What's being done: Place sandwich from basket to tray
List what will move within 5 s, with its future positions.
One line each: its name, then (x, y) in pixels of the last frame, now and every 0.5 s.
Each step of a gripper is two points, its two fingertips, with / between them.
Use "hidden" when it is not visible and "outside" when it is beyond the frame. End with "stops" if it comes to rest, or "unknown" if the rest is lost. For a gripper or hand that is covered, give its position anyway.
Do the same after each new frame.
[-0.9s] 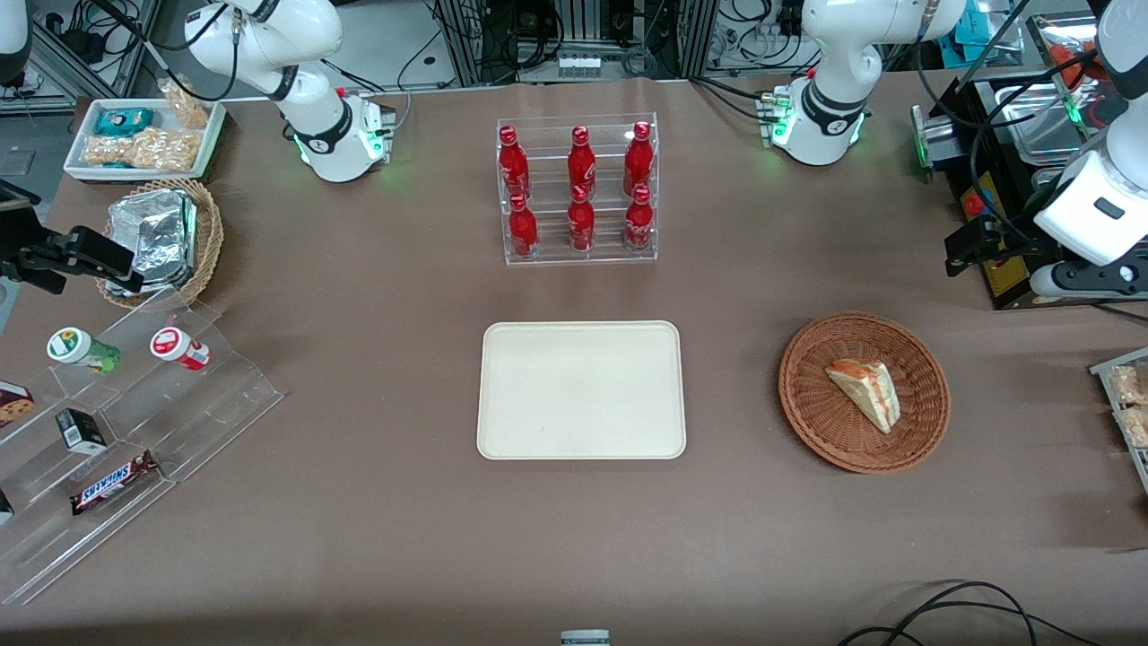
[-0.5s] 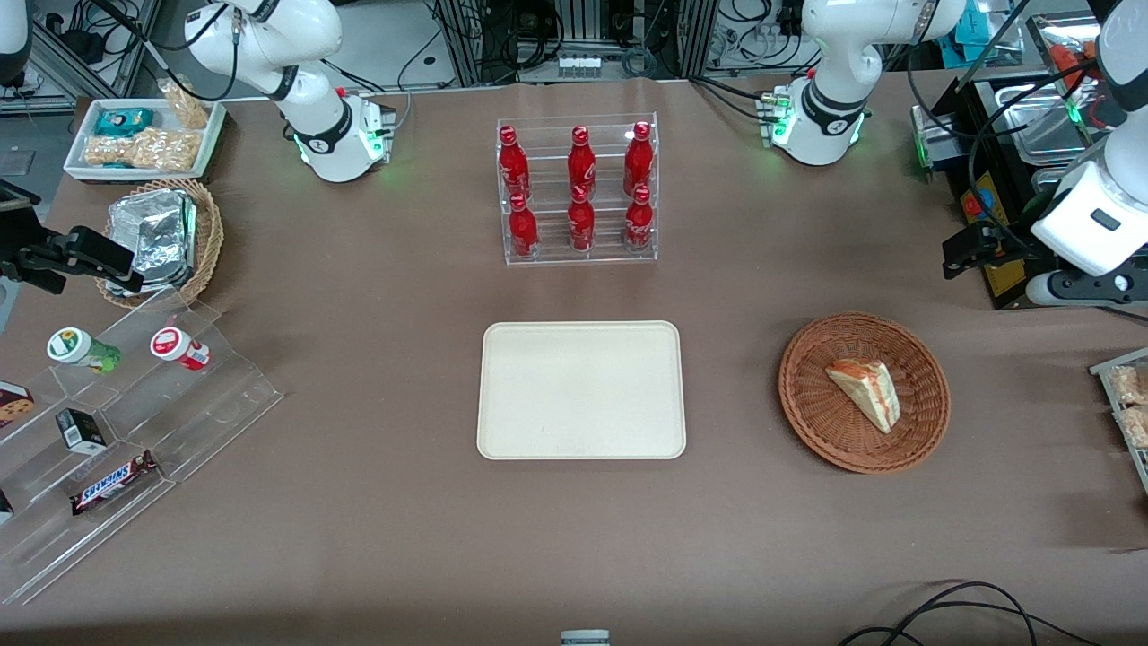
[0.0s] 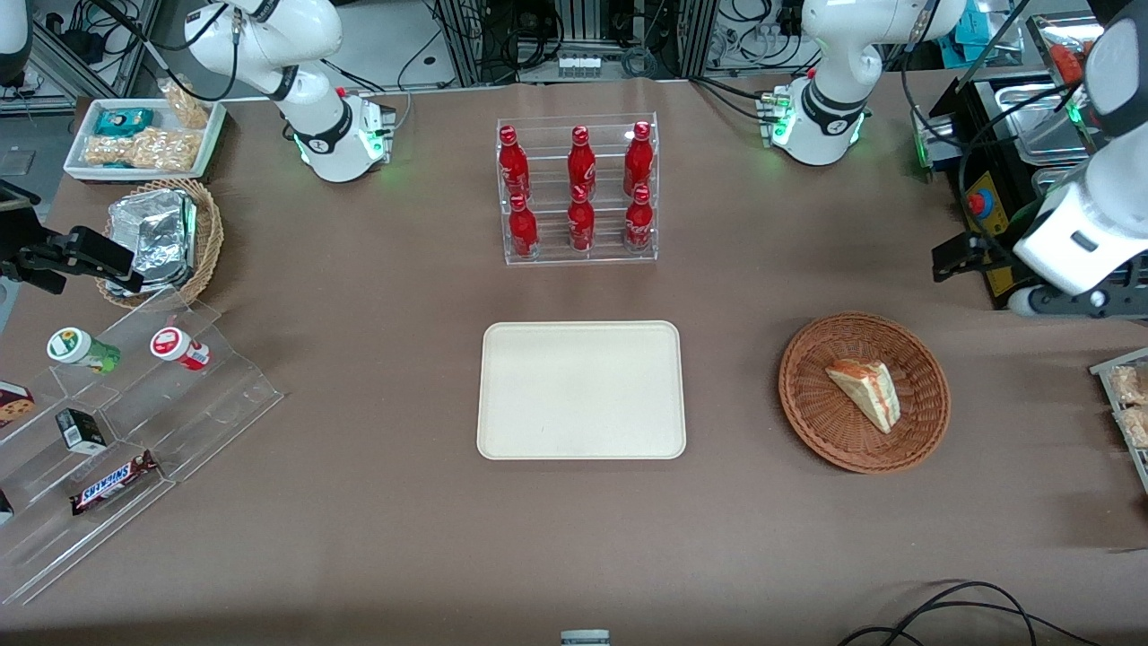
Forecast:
triangular sandwich: (866, 391) (866, 391) (866, 391) (852, 392) (810, 395) (768, 398) (708, 399) (616, 396) (583, 393) stops
gripper: (938, 276)/(1010, 276) (886, 329)/(945, 328) (859, 363)/(907, 345) (854, 395)/(883, 361) (862, 380)/(873, 366) (819, 367)/(825, 362) (700, 381)/(707, 379) (612, 372)/(620, 371) (581, 371)/(591, 370) (573, 360)/(621, 355) (673, 323)/(732, 306)

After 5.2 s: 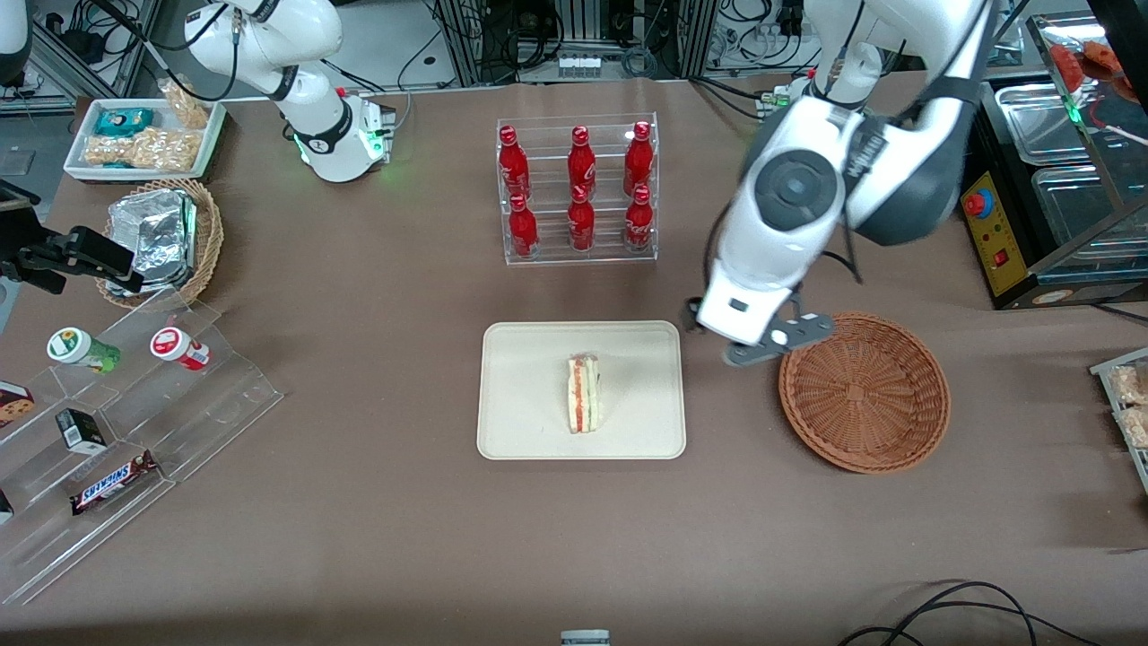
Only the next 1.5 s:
gripper: (705, 329)/(764, 310) (830, 313)/(892, 300) (920, 261)/(990, 264) (950, 272)/(1024, 276)

